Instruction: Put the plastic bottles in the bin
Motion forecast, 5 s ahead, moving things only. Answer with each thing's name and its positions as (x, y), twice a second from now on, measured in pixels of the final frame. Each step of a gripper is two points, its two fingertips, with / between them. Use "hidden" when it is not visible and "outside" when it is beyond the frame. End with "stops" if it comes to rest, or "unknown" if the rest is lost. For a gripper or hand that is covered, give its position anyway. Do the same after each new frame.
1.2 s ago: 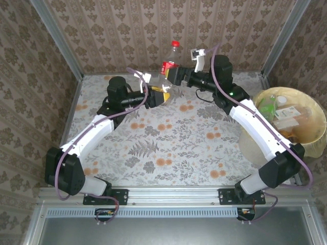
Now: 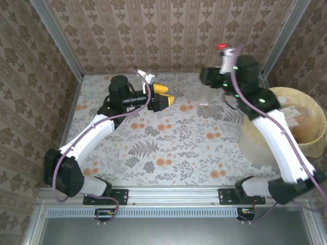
clear cola bottle with red cap and label: (211, 78) (265, 96) (285, 106) (282, 111) (279, 115) (282, 131) (284, 134) (284, 134) hidden hidden hidden
robot's left gripper: (168, 89)/(173, 98) (164, 85)/(173, 91) (166, 82)/(174, 85) (169, 84)/(178, 85) (168, 84)/(178, 86) (167, 84)/(178, 85) (159, 87)/(171, 88) (158, 90)/(170, 91) (154, 92)/(166, 92) stops
robot's right gripper: (202, 70)/(213, 69) (293, 90)/(312, 92) (287, 107)/(303, 104) (271, 109)/(296, 101) (274, 97)/(291, 98) (264, 103)/(289, 104) (270, 91)/(285, 100) (259, 103)/(271, 111) (263, 121)/(274, 126) (267, 116)/(274, 119) (268, 110)/(272, 112)

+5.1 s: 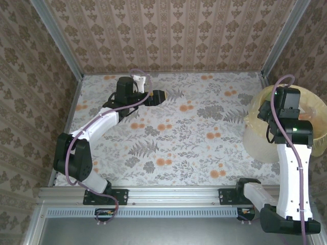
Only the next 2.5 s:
robot's left gripper: (153, 94)/(165, 95) (139, 90)/(153, 90) (94, 106)/(113, 99) (81, 125)/(99, 118) (96, 119)/(114, 117) (95, 117)/(113, 115)
robot's right gripper: (268, 109)/(272, 110) (250, 90)/(261, 93) (199, 103)/(216, 99) (211, 112)/(227, 111) (211, 115)/(228, 113) (216, 115)/(233, 114)

